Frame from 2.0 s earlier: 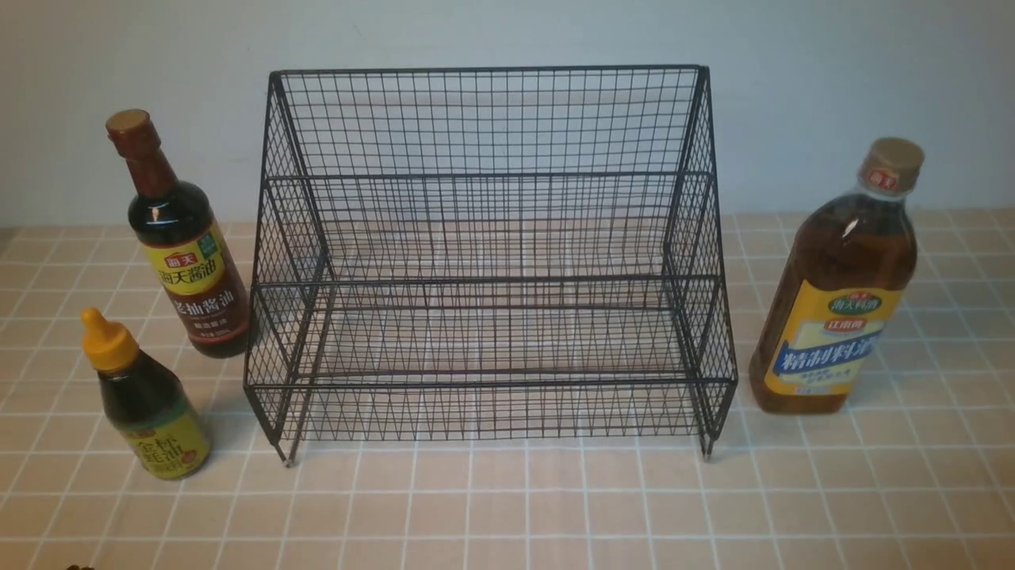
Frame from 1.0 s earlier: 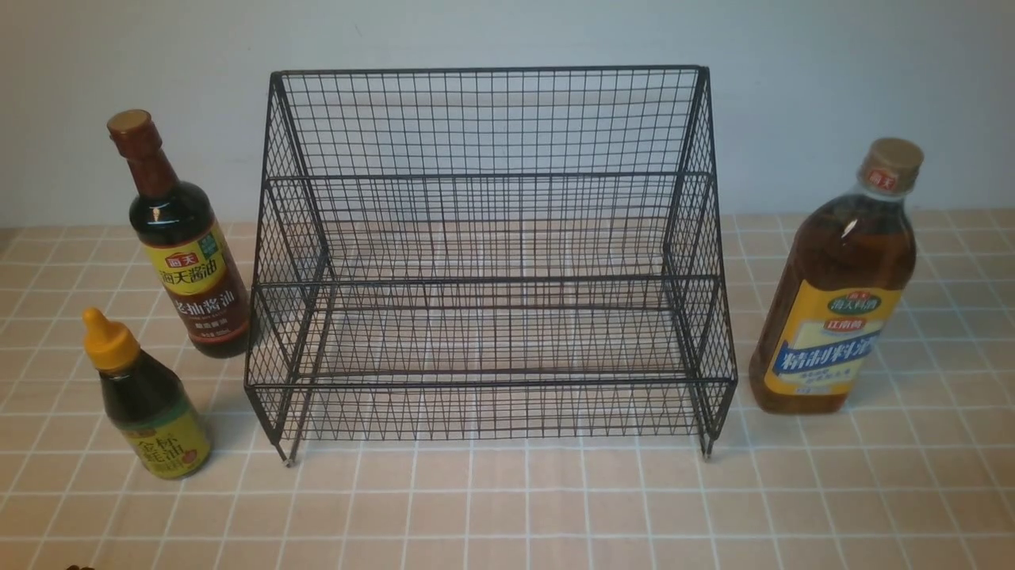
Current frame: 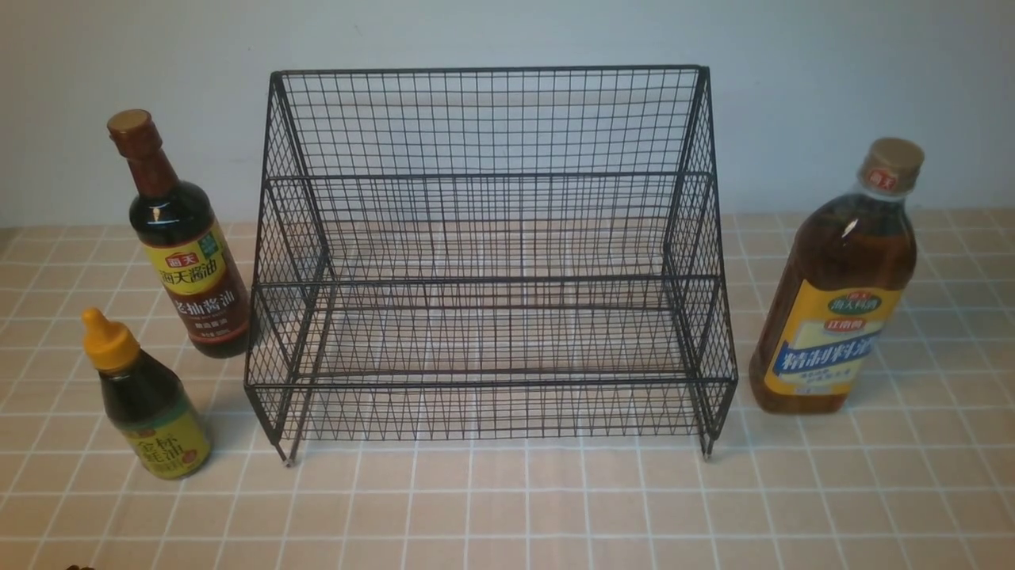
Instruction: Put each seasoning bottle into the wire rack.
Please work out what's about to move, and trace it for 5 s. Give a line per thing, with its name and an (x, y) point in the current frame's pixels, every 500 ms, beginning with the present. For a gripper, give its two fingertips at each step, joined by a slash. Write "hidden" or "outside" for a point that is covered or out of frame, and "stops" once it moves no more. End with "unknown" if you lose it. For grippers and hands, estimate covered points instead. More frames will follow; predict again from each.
amber cooking wine bottle: (837, 287) (837, 287) (837, 287) (841, 287) (944, 179) (890, 21) (683, 7) (668, 24) (668, 74) (662, 149) (651, 172)
right gripper: outside (842, 124)/(864, 185) (844, 149)/(861, 199) (834, 176)/(829, 215) (945, 14)/(947, 63) outside outside outside outside (654, 11)/(631, 34) (624, 8)/(602, 33)

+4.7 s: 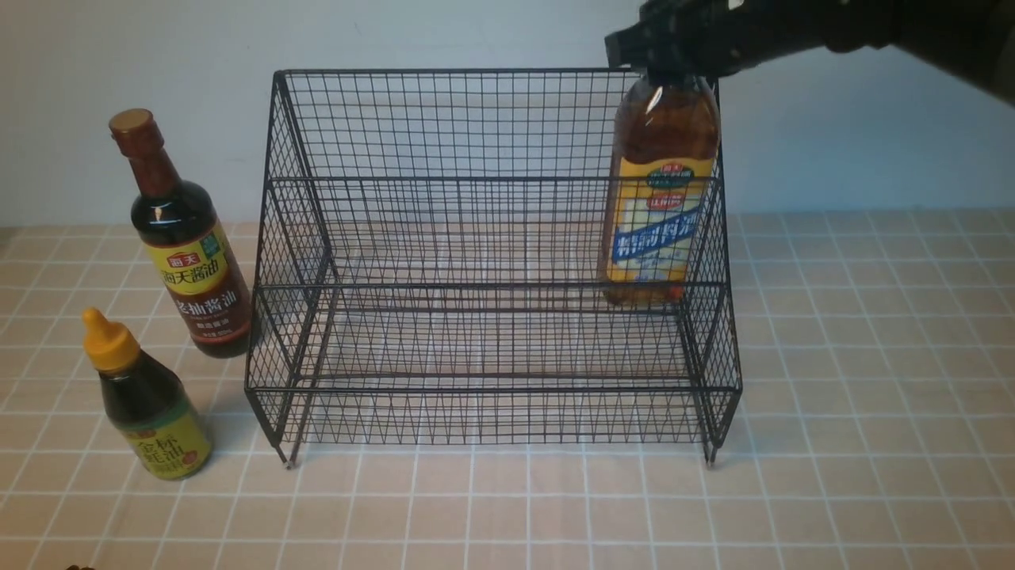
left gripper: (73, 567)/(87, 567) (73, 567)/(87, 567) (73, 567)/(87, 567) (73, 567)/(87, 567) (73, 567)/(87, 567) (73, 567)/(87, 567) (73, 567)/(87, 567) (73, 567)/(87, 567) (73, 567)/(87, 567) (62, 515)/(84, 521) (45, 530)/(68, 544)
right gripper: (642, 19)/(611, 51) (612, 0)/(596, 21) outside outside outside outside outside outside outside outside outside

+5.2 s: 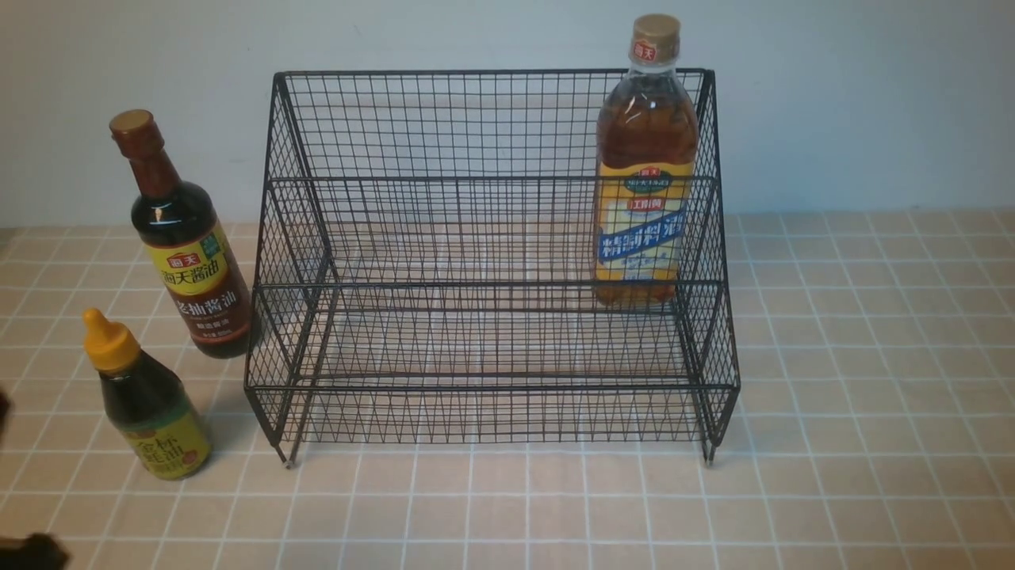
small yellow-capped oyster sauce bottle: (147, 401) (147, 401) (147, 401) (147, 401) (126, 376) (90, 335) (55, 293) (182, 271) (289, 280) (307, 330) (311, 341)
left gripper: (38, 537)/(62, 553) (143, 521)/(201, 541) (128, 426)/(168, 465) (114, 331)/(134, 388) (89, 271)/(108, 330) (57, 234)/(86, 285) (25, 197)/(65, 239) (151, 177)/(193, 203) (268, 187)/(306, 203) (313, 236)/(343, 253) (254, 181)/(280, 211)

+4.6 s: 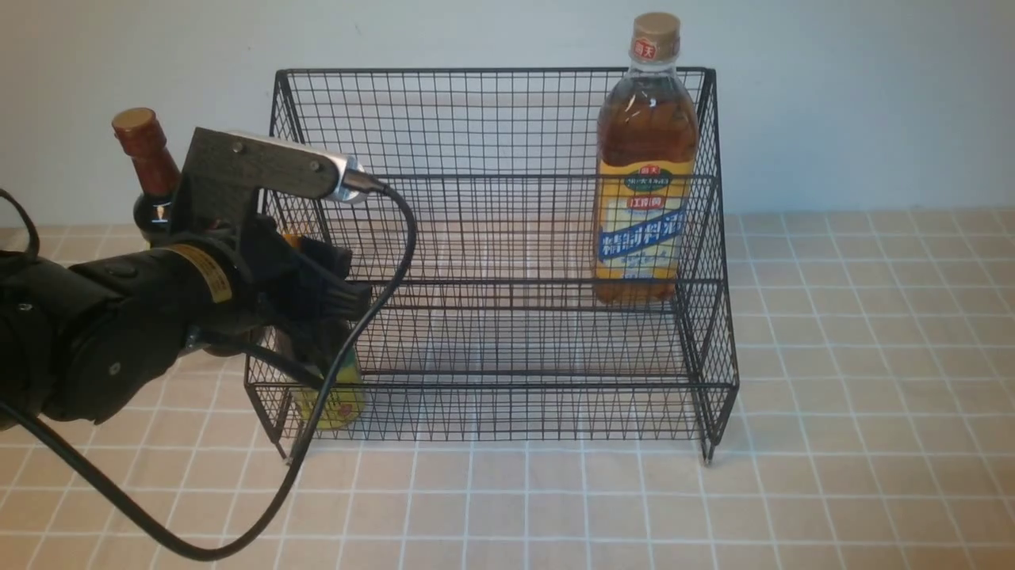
dark soy sauce bottle: (186, 241) (186, 241) (186, 241) (186, 241) (186, 241) (162, 235) (95, 99) (138, 19) (268, 31) (330, 92) (341, 155)
left gripper: (322, 245)/(350, 263) (237, 165)/(262, 198) (151, 84)/(173, 132) (154, 75)/(175, 120) (187, 117)/(213, 152) (174, 129)/(210, 164) outside outside outside (352, 3)/(387, 19) (358, 30)/(397, 54)

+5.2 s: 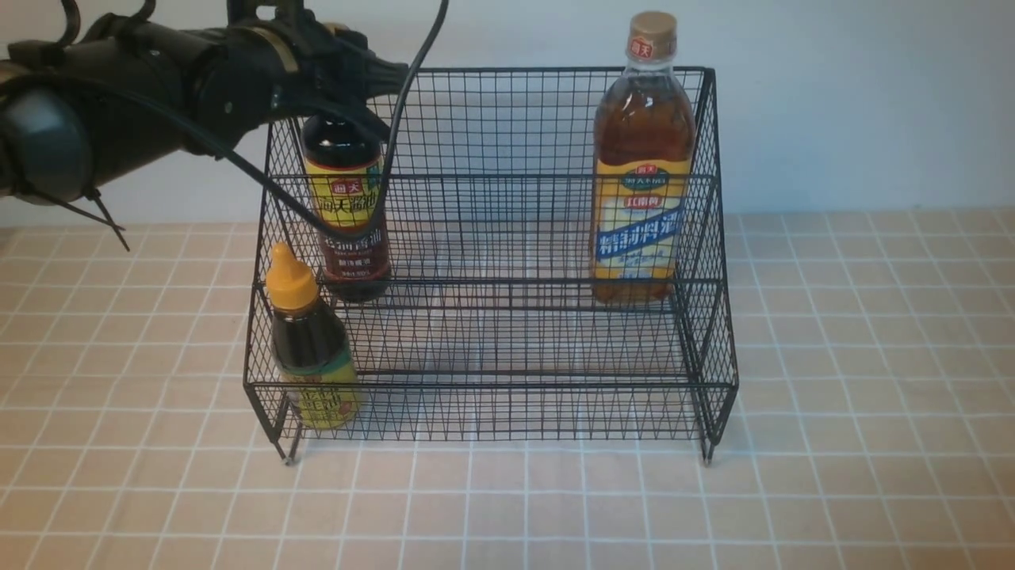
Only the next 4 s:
left gripper: (362, 47)/(404, 78) outside outside outside outside (38, 567)/(52, 568) (48, 567)/(65, 567) stops

